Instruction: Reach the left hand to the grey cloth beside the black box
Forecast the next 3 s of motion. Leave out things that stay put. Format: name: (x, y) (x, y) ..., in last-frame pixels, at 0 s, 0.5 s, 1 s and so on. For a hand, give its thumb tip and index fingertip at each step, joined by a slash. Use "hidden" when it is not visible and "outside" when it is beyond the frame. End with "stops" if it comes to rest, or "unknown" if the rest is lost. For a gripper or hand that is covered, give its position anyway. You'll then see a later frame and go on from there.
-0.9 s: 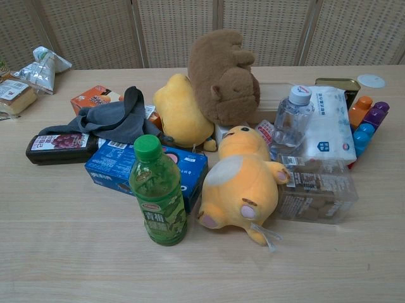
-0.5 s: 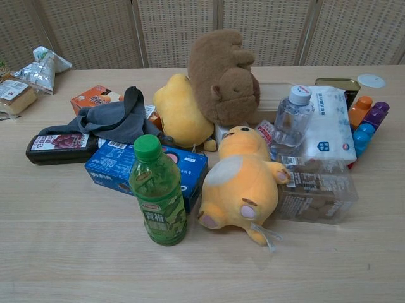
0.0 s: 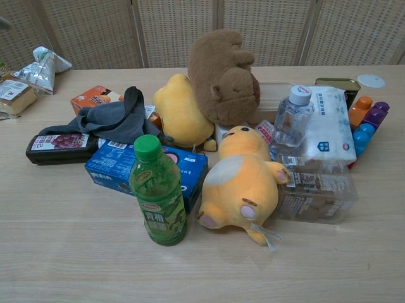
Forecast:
grey cloth: (111, 121) (111, 121) (111, 121) (111, 121) (114, 122) (109, 126) (109, 96)
blue Oreo box: (147, 172) (147, 172) (147, 172) (147, 172) (153, 174) stops
five-fingered robot hand: outside (27, 106)/(92, 60) (58, 132)/(111, 85) (87, 147)/(128, 98) (107, 146)/(140, 96) (108, 140)/(127, 107) (113, 100)/(126, 66)

